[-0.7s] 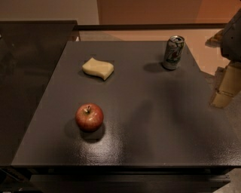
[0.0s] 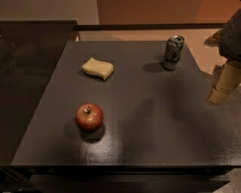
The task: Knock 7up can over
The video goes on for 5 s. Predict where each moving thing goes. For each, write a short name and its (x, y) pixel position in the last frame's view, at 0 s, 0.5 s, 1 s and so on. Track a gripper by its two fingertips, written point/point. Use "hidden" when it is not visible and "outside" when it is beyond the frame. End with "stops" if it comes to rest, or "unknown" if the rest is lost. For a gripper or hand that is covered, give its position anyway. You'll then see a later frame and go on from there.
robot gripper with tan fingers: (211, 103)/(205, 43) (205, 94)/(204, 39) (199, 85)/(203, 35) (193, 76)/(202, 32) (188, 70)/(202, 31) (184, 69)/(199, 34) (179, 68)/(195, 37) (174, 66)/(188, 40) (170, 62)/(179, 45) (167, 60)/(173, 50) (168, 59)/(173, 49)

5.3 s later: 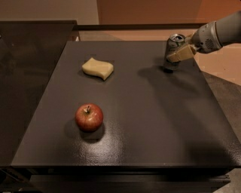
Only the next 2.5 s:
silver-green 7up can: (174, 52) (176, 54) (178, 58) (180, 62) (180, 66) (178, 70)
robot gripper with tan fingers: (168, 59)/(174, 49) (170, 62)/(175, 51) (173, 66)/(177, 55) (176, 71)/(179, 59) (177, 75)/(180, 63) (175, 80)/(178, 67)

